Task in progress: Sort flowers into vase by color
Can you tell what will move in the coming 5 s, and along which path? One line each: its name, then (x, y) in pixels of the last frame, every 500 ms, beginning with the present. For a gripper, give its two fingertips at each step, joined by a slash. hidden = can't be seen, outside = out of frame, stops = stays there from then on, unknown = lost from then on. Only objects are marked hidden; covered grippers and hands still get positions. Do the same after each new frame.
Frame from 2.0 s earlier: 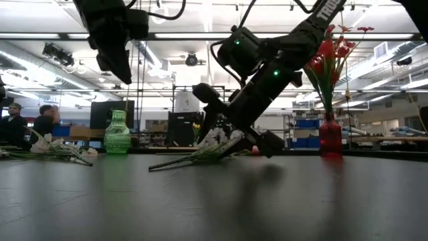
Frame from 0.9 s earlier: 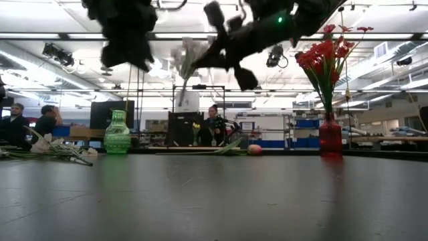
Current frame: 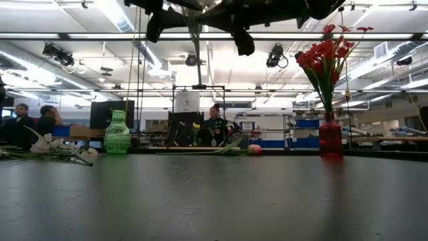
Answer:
small white flower bunch: (193, 24) (190, 30) (179, 32) (165, 26) (154, 25) (140, 30) (126, 35) (123, 45) (126, 58) (125, 70) (123, 80)
left gripper: (194, 28)/(203, 9) (190, 31)/(195, 22) (179, 31)/(181, 29) (161, 27)/(163, 25) (151, 27)/(153, 24) (138, 34)/(140, 32) (126, 42)/(128, 40) (123, 52)/(125, 50) (127, 64)/(129, 62) (124, 76)/(126, 74) (119, 82)/(124, 80)
right gripper: (196, 18)/(198, 21) (206, 11)/(212, 8) (211, 6)/(220, 0) outside outside outside outside outside outside outside outside

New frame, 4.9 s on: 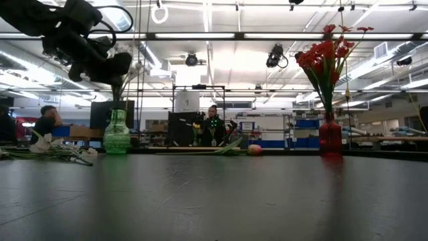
left gripper: (120, 84)/(123, 82) (114, 74)/(125, 72) (130, 71)/(143, 68) (161, 73)/(171, 68) (191, 75)/(199, 68) (209, 92)/(216, 85) (219, 120)/(225, 114) (203, 141)/(209, 137) (197, 152)/(201, 150) (196, 151)/(199, 150) (204, 146)/(209, 144)

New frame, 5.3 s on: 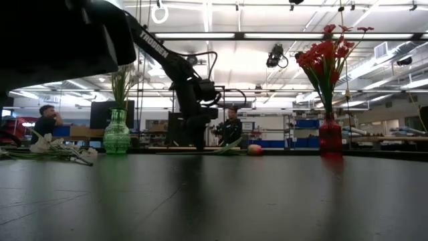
pink tulip: (224, 149) (224, 149) (225, 137) (221, 113) (213, 79) (205, 46) (174, 44) (143, 42) (137, 49) (133, 59) (134, 64)
left gripper: (199, 151)/(203, 149) (199, 153)/(202, 152) (202, 141)/(204, 140) (199, 117)/(201, 116) (192, 86)/(195, 85) (185, 56)/(188, 54) (164, 54)/(166, 52) (142, 52)/(144, 50) (137, 58)/(139, 56) (134, 66)/(136, 64) (134, 70)/(136, 68)

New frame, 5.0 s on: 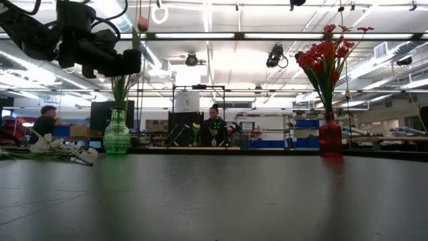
pink tulip: (134, 64) (130, 84) stops
large white flower bunch: (52, 150) (52, 150) (52, 150) (52, 150) (52, 150) (52, 150) (54, 150) (69, 145) (120, 112) (165, 40) (153, 9)
left gripper: (134, 70)/(136, 68) (132, 72)/(142, 65) (141, 63)/(152, 57) (117, 81)/(130, 78) (84, 107)/(99, 106) (57, 133)/(76, 133) (56, 155)/(79, 151) (73, 149)/(78, 149) (131, 110)/(135, 108) (164, 49)/(166, 46) (155, 14)/(157, 11)

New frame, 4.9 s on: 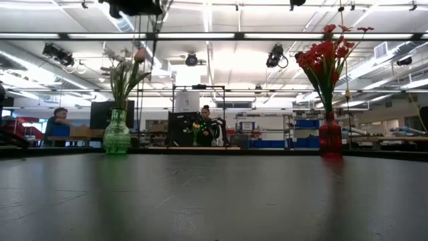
large white flower bunch: (158, 8) (133, 12) (124, 32) (120, 55) (117, 73) (116, 76) stops
left gripper: (160, 13)/(162, 10) (134, 19)/(136, 17) (122, 39)/(124, 37) (117, 63)/(120, 61) (110, 76)/(117, 72) (110, 60)/(124, 57) (105, 59)/(120, 53) (97, 65)/(114, 55) (70, 72)/(89, 61) (30, 92)/(49, 83) (0, 124)/(0, 117)

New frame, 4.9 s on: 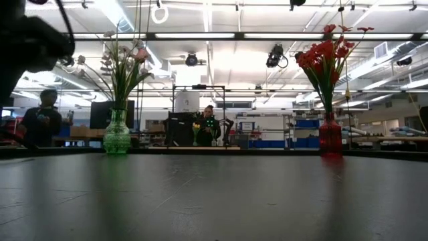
small white flower bunch: (122, 83) (122, 83) (122, 83) (122, 83) (122, 83) (122, 83) (122, 83) (122, 83) (122, 83) (118, 82) (113, 82)
pink tulip: hidden hidden hidden hidden (20, 117) (106, 77) (165, 48) (164, 50) (151, 48) (148, 50) (146, 53)
left gripper: (0, 124)/(0, 117) outside outside outside (7, 126)/(16, 123) (110, 75)/(115, 72) (181, 35)/(183, 33) (179, 32)/(181, 30) (166, 31)/(169, 29) (162, 33)/(165, 31) (158, 35)/(161, 33)

